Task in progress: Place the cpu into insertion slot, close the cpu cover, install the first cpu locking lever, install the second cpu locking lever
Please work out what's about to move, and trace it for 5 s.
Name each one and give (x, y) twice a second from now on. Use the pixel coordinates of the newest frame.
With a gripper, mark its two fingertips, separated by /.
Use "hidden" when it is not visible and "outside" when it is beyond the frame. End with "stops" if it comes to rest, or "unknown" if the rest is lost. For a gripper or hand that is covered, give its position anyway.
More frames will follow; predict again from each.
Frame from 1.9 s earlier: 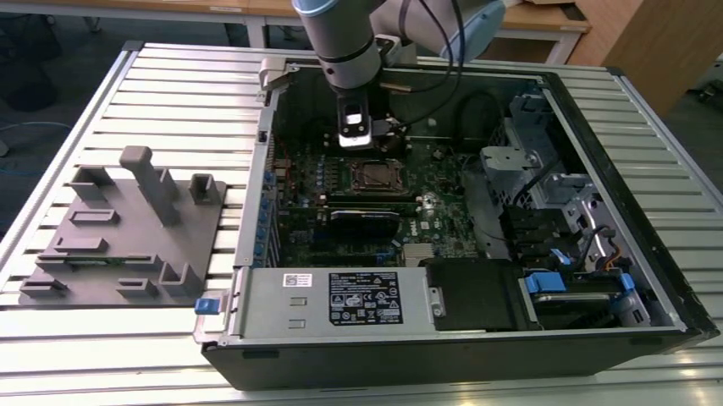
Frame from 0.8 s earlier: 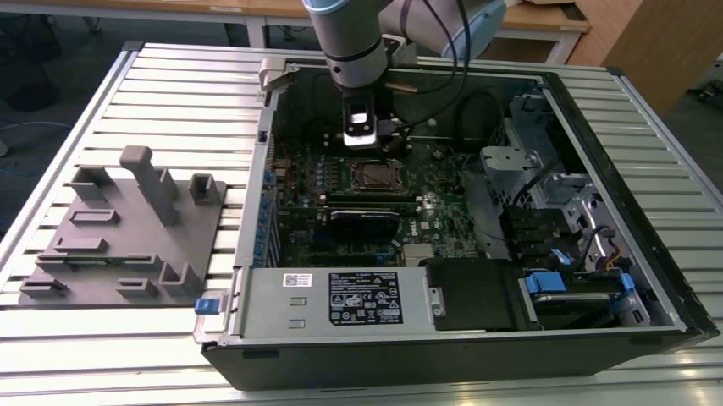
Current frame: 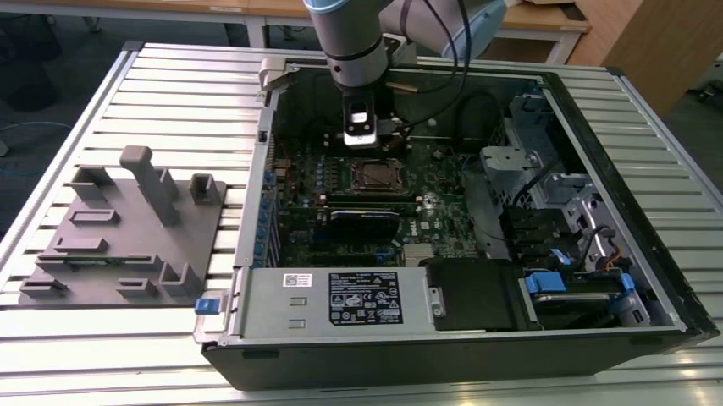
gripper: (383, 162)/(383, 162) (384, 161)/(383, 161) (384, 158)/(384, 158) (385, 153)/(385, 153) (385, 148)/(385, 148) (386, 148)/(386, 148) (385, 148)/(385, 148) (380, 151)/(380, 151) stops

